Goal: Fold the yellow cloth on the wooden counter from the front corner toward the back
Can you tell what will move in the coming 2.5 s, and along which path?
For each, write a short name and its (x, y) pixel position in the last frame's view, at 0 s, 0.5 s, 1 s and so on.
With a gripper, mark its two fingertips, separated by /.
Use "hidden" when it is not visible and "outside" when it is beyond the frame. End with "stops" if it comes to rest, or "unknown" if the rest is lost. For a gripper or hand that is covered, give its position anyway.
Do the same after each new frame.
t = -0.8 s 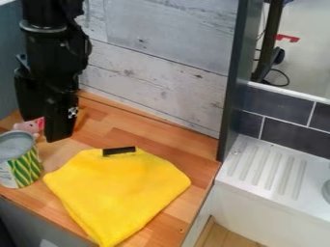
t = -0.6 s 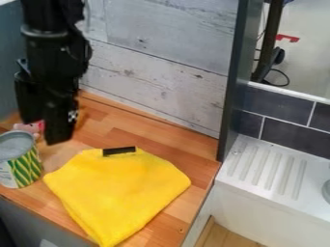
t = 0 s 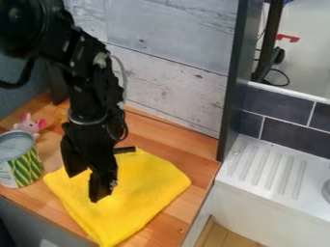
yellow cloth: (117, 190) (120, 187) (135, 173) (147, 161) (147, 157) (147, 157)
black robot gripper: (74, 175)/(97, 201) (88, 193)/(111, 216) (108, 181)/(133, 200) (124, 171)/(152, 186) (126, 169)/(155, 182) (123, 141)/(152, 157)

